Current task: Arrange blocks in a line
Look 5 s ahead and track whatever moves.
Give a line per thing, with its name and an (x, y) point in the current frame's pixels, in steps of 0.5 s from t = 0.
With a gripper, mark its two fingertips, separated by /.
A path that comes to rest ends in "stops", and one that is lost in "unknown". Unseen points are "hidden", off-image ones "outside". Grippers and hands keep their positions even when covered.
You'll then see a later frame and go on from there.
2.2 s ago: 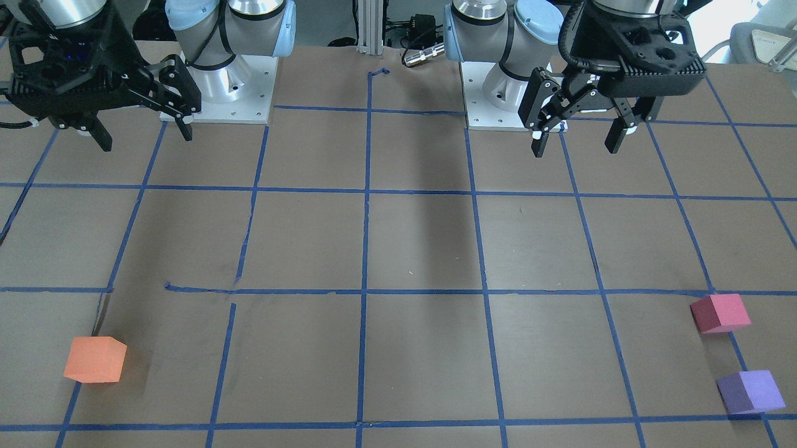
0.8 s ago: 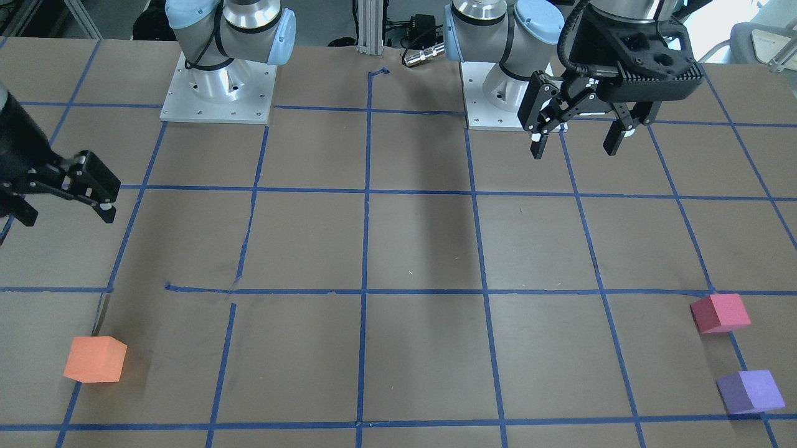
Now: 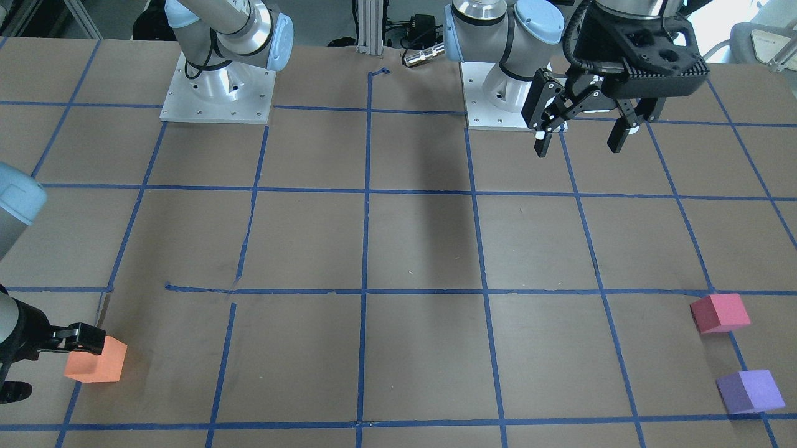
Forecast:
orange block: (96, 360) (96, 360) (97, 363) (98, 370) (194, 361) (291, 351) (339, 341) (376, 330) (380, 326) stops
robot's left gripper: (609, 149)/(543, 153) (612, 149)/(546, 153) (613, 149)/(547, 153) (613, 149)/(547, 153) (613, 148)/(547, 153) (613, 147)/(547, 152) (613, 147)/(547, 152) (614, 147)/(548, 151) (613, 147)/(548, 151) (611, 149)/(545, 153) (587, 169)/(527, 173)
robot's right gripper: (99, 348)/(40, 352) (113, 357)/(58, 364) (112, 359)/(73, 363) (114, 368)/(82, 369) (207, 365)/(174, 365) (305, 343)/(274, 342) (376, 322)/(347, 323) (392, 321)/(364, 322) (395, 318)/(368, 320) (399, 315)/(362, 319) (353, 305)/(299, 310)

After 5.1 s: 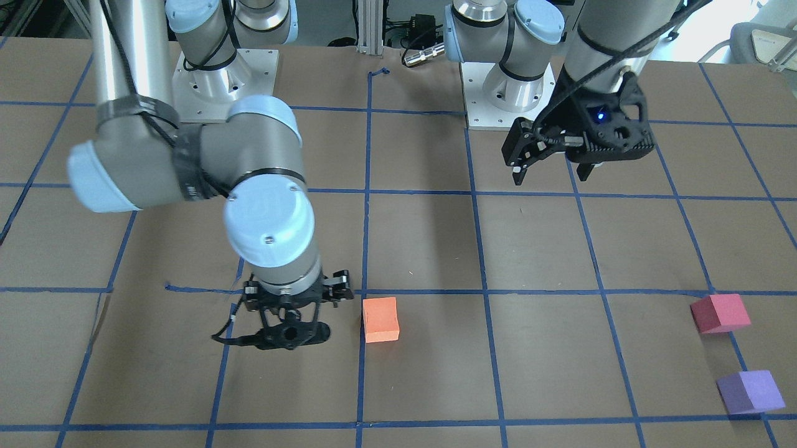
orange block: (381, 320) (381, 320) (381, 320) (381, 320) (381, 320) (381, 321) (380, 324) (401, 332) (430, 342) (504, 349) (620, 352)
robot's left gripper: (580, 174)/(521, 178) (525, 226)/(476, 227) (476, 274)/(428, 278) (424, 313)/(375, 319) (415, 321)/(367, 330) (409, 318)/(364, 329) (403, 319)/(364, 327) (392, 320)/(367, 325) (456, 341)/(430, 346) (573, 347)/(546, 351) (674, 338)/(650, 344)
robot's right gripper: (338, 301)/(283, 307) (227, 254)/(167, 261) (197, 216)/(135, 221) (203, 158)/(136, 166) (212, 157)/(148, 165) (198, 168)/(132, 174) (179, 165)/(110, 168) (177, 161)/(106, 164) (174, 166)/(103, 168) (183, 133)/(115, 136) (193, 133)/(124, 140)

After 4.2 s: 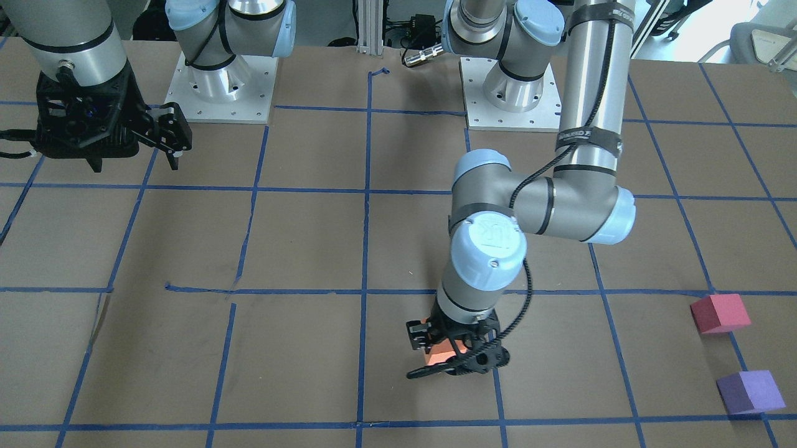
orange block: (443, 347) (559, 350) (675, 353) (734, 352) (744, 348) (754, 343) (751, 341) (743, 344) (737, 346) stops
robot's left gripper: (511, 346)/(484, 351) (630, 344)/(605, 350) (708, 346)/(683, 349) (750, 359)/(725, 359) (766, 346)/(742, 347) (765, 344)/(741, 345) (759, 344)/(736, 345) (751, 345)/(728, 346) (744, 349)/(721, 350) stops
robot's right gripper: (177, 158)/(108, 160) (194, 124)/(127, 130) (190, 151)/(122, 158) (188, 164)/(119, 167) (196, 163)/(127, 161) (207, 182)/(138, 178) (204, 189)/(135, 185) (202, 174)/(133, 169) (201, 168)/(132, 162) stops

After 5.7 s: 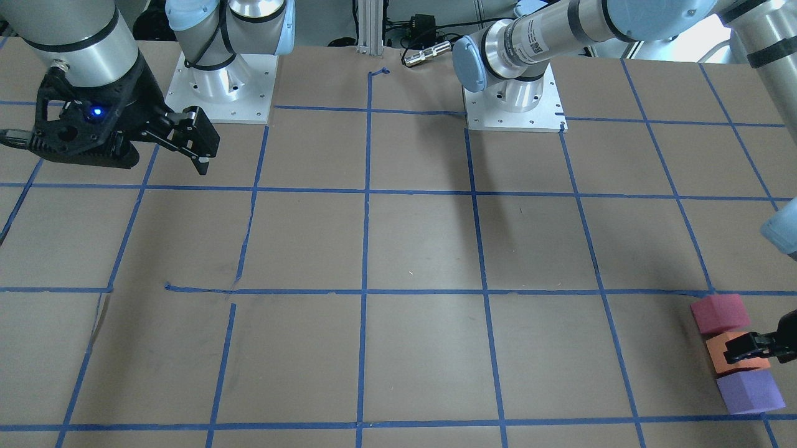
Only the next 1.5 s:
robot's left gripper: (775, 356)/(728, 358) (779, 330)/(726, 328) (754, 270)/(693, 268) (673, 202)/(609, 207)
robot's right gripper: (203, 169)/(135, 163) (199, 169)/(130, 163) (190, 166)/(121, 159) (188, 162)/(118, 154)

